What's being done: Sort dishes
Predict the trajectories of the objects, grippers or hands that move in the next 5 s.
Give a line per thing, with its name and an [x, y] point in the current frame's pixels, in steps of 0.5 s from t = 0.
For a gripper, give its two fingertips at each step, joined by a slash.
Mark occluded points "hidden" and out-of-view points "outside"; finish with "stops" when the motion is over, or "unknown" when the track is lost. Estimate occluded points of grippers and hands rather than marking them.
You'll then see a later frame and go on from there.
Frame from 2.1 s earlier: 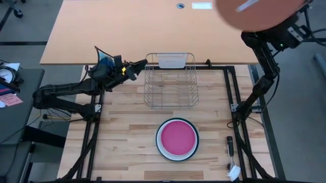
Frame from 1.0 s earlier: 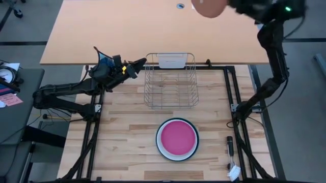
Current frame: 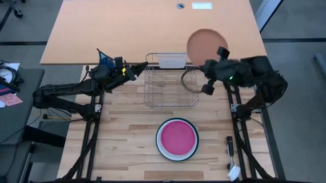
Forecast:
brown plate: [207, 48] [189, 52] [176, 56] [176, 56] [178, 57] [174, 53] [179, 54] [184, 56] [186, 58] [179, 57] [177, 61]
left gripper: [148, 64]/[147, 62] [142, 50]/[141, 49] [158, 52]/[154, 48] [165, 52]/[161, 49] [162, 50]/[161, 50] [159, 45]/[158, 46] [164, 47]/[163, 49] [169, 50]/[168, 51] [170, 53]/[169, 54] [164, 55]/[163, 56] [163, 58]/[163, 59]
right gripper: [199, 67]/[201, 68] [187, 73]/[188, 74] [176, 77]/[178, 78] [176, 77]/[178, 78] [175, 78]/[177, 80] [185, 76]/[189, 78] [205, 65]/[209, 65] [226, 54]/[230, 52] [235, 48]/[238, 45] [228, 50]/[231, 46] [229, 51]/[233, 48]

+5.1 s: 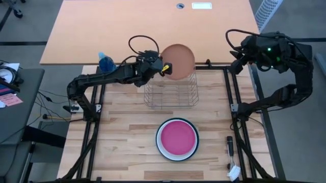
brown plate: [177, 62] [182, 69] [180, 79] [181, 81] [182, 82] [165, 70] [166, 68] [171, 77] [172, 83] [173, 85] [177, 86]
left gripper: [163, 58]/[162, 60] [168, 62]/[167, 64] [166, 72]/[166, 74] [170, 73]/[169, 74] [173, 74]/[172, 74] [163, 67]/[161, 67] [161, 66]/[159, 67] [162, 74]/[160, 74] [163, 79]/[161, 80] stops
right gripper: [230, 52]/[233, 48] [221, 50]/[225, 47] [200, 63]/[202, 58] [204, 65]/[206, 61] [208, 67]/[209, 64] [209, 71]/[211, 67] [202, 76]/[202, 71] [196, 88]/[193, 78] [187, 96]/[183, 86] [184, 98]/[182, 91] [184, 97]/[184, 94]

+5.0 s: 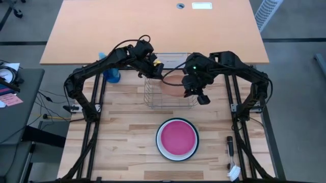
brown plate: [177, 86] [181, 89] [175, 79] [169, 68] [166, 62] [166, 58] [168, 60] [169, 65] [171, 70] [172, 73] [172, 73]
left gripper: [162, 79]/[161, 79] [173, 66]/[171, 68] [161, 64]/[159, 65] [150, 61]/[148, 63] [141, 62]/[139, 62] [136, 59]/[134, 58] [138, 56]/[136, 56] [143, 56]/[141, 57] [148, 56]/[146, 58] [150, 57]/[148, 58] [157, 61]/[154, 61]
right gripper: [184, 97]/[184, 94] [188, 99]/[189, 96] [181, 83]/[182, 80] [173, 66]/[175, 64] [169, 59]/[171, 57] [168, 56]/[170, 54] [170, 58]/[172, 56] [172, 64]/[173, 62] [174, 70]/[175, 68] [175, 73]/[176, 71] [175, 74]/[176, 72]

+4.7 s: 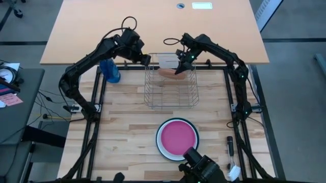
left gripper: [151, 57]/[149, 58] [160, 63]/[158, 63] [166, 66]/[164, 66] [165, 68]/[164, 66] [165, 71]/[164, 66] [165, 71]/[164, 66] [165, 73]/[164, 70] [165, 73]/[164, 71] [165, 73]/[164, 71] [165, 73]/[164, 71] [167, 73]/[166, 72]
right gripper: [175, 74]/[176, 72] [174, 74]/[176, 72] [174, 73]/[176, 71] [174, 73]/[176, 71] [174, 73]/[176, 71] [174, 73]/[176, 71] [174, 74]/[175, 72] [174, 69]/[175, 67] [173, 64]/[174, 62] [174, 59]/[174, 57] [175, 54]/[176, 52]

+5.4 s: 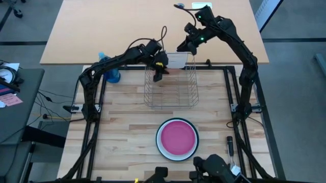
left gripper: [169, 74]/[168, 72] [171, 71]/[169, 70] [172, 72]/[171, 70] [168, 77]/[168, 75] [168, 81]/[167, 79] [168, 82]/[167, 80] [168, 82]/[167, 80] [168, 81]/[168, 79] [167, 77]/[167, 75] [166, 72]/[165, 71] [165, 67]/[164, 66]
right gripper: [177, 51]/[177, 49] [176, 51]/[177, 49] [176, 51]/[177, 49] [180, 56]/[181, 54] [181, 58]/[181, 56] stops

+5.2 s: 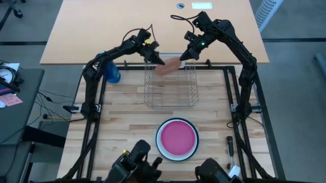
brown plate: [168, 67] [171, 68] [171, 68] [171, 68] [171, 68] [171, 68] [171, 69] [171, 69] [173, 73] [176, 77] [178, 81]
left gripper: [165, 65]/[163, 64] [167, 66]/[165, 66] [167, 66]/[165, 66] [167, 66]/[165, 66] [167, 66]/[165, 65] [167, 66]/[165, 65] [167, 64]/[165, 63] [167, 62]/[165, 60] [166, 65]/[165, 62] [165, 69]/[165, 65] [164, 72]/[165, 68]
right gripper: [180, 60]/[180, 58] [183, 58]/[183, 56] [180, 64]/[180, 59] [179, 62]/[178, 56] [178, 65]/[177, 58] [177, 67]/[177, 61] [176, 68]/[176, 63] [175, 68]/[176, 64] [175, 70]/[176, 67] [174, 72]/[175, 70] [174, 74]/[175, 72]

